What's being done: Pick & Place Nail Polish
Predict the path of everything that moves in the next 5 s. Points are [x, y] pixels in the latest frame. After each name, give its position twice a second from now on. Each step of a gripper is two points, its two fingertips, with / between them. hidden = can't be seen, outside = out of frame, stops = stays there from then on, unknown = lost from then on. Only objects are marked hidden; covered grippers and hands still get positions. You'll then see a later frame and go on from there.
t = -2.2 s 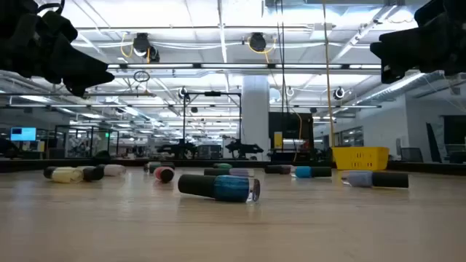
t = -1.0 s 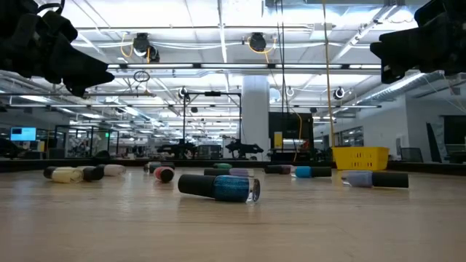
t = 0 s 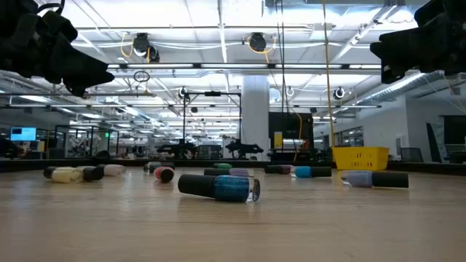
robot's right gripper: [381, 52]/[372, 58] [381, 52]/[372, 58] [381, 52]/[372, 58] [381, 52]/[372, 58] [381, 52]/[372, 58] [381, 50]/[372, 56] [381, 30]/[372, 40] [362, 64]/[357, 72] [351, 127]/[346, 133] [330, 148]/[326, 148] [324, 175]/[320, 172]

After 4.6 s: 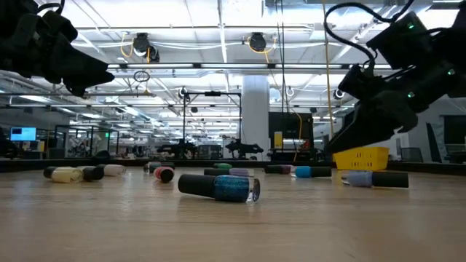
light blue nail polish bottle: [312, 172] [312, 172] [312, 172] [307, 170] [293, 114] [306, 93] [307, 96] [308, 98] [329, 77] [390, 9] hidden
robot's right gripper: [327, 153]/[323, 153] [324, 177]/[319, 173] [322, 176]/[320, 174] [320, 174]/[319, 173] [305, 121]/[304, 118] [318, 98]/[317, 93] [321, 96]/[320, 92] [309, 111]/[308, 110] [353, 88]/[348, 93] outside outside

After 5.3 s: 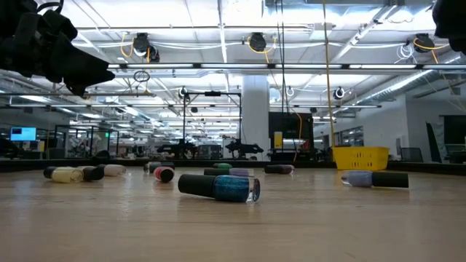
light blue nail polish bottle: hidden [309, 62] [309, 86] [318, 111] [336, 117] [346, 118] [346, 102] [352, 117] [360, 141] [361, 148] [361, 148]
robot's right gripper: outside [349, 27]/[342, 33] [319, 116]/[318, 118] [331, 109]/[331, 111] [350, 122]/[351, 123] [360, 127]/[363, 127] [354, 99]/[357, 99] [359, 115]/[362, 115] [371, 141]/[374, 140] [371, 145]/[373, 144] [370, 145]/[374, 144]

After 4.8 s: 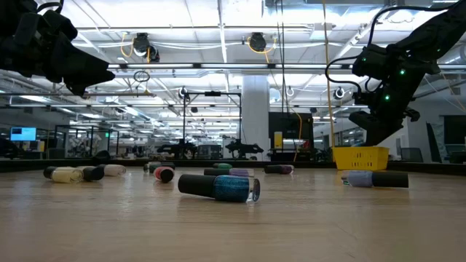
lavender nail polish bottle: [375, 179] [375, 179] [375, 179] [375, 179] [375, 179] [375, 179] [375, 179] [375, 179] [375, 179] [379, 177] [373, 159]
robot's right gripper: [371, 145]/[373, 144] [370, 145]/[374, 144] [366, 144]/[373, 142] [320, 120]/[323, 122] [311, 105]/[310, 109] [353, 121]/[343, 129] [396, 153]/[383, 157] [395, 180]/[385, 180] [389, 186]/[378, 184] [386, 186]/[381, 185] [376, 159]/[372, 159]

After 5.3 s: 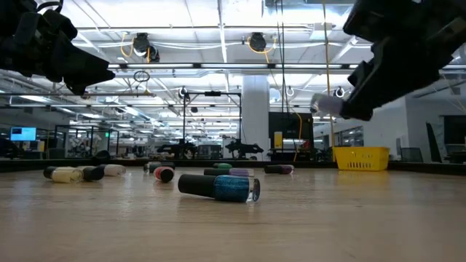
lavender nail polish bottle: [341, 108] [311, 36] hidden hidden hidden [279, 67] [283, 113] [279, 93] [274, 77] [264, 58] [261, 34]
robot's right gripper: [346, 113]/[343, 115] [321, 3]/[315, 11] outside outside outside [280, 84]/[279, 85] [290, 125]/[288, 121] [281, 91]/[280, 86] [277, 75]/[276, 70] [264, 63]/[265, 60] [258, 46]/[257, 47]

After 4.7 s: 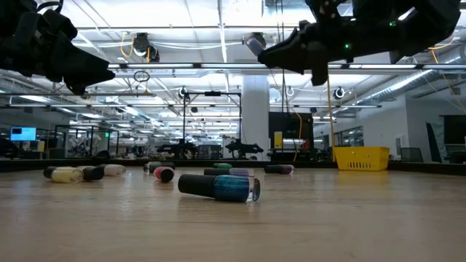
lavender nail polish bottle: [258, 50] [263, 23] [286, 43] [308, 63] [328, 91] [345, 119] [357, 132] [360, 139] [363, 145] hidden hidden
robot's right gripper: [259, 58]/[259, 56] [264, 29]/[261, 31] [284, 33]/[281, 37] [317, 61]/[316, 64] [324, 99]/[326, 100] [342, 128]/[345, 128] [359, 136]/[362, 135] [362, 144]/[365, 144] [362, 145]/[367, 144] [347, 137]/[355, 137] [309, 104]/[309, 109]

